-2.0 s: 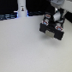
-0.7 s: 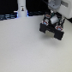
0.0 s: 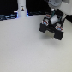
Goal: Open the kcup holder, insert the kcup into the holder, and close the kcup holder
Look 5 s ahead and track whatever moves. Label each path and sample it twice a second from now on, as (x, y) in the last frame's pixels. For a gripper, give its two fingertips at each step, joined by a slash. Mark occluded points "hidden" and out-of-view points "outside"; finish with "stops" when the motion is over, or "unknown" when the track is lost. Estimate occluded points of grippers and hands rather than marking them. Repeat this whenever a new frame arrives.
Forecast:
white k-cup with green lid: (54, 20) (54, 20) (54, 20) (54, 20) (54, 20) (54, 20) (54, 20) (54, 20) (53, 21) stops
robot gripper: (52, 16)/(59, 21) (53, 14)/(61, 18) (52, 13)/(62, 16) (51, 13)/(62, 16) (50, 14)/(61, 16) (49, 14)/(60, 16) (49, 14)/(58, 16) (49, 14)/(57, 16) (50, 16)/(53, 16) (50, 17)/(51, 17) (46, 20)/(53, 21)

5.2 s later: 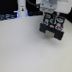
black k-cup holder drawer: (52, 26) (52, 26) (52, 26) (52, 26) (52, 26) (53, 25) (53, 24) (54, 23) (55, 20) (55, 18) (56, 17)
robot gripper: (44, 21)/(53, 23) (43, 22)/(55, 25) (43, 21)/(56, 24) (41, 24)/(52, 27) (41, 30)/(53, 34) (42, 33)/(54, 37) (43, 35)/(55, 37) (47, 33)/(57, 35) (50, 31)/(60, 32) (53, 28)/(62, 28) (54, 25)/(62, 24)

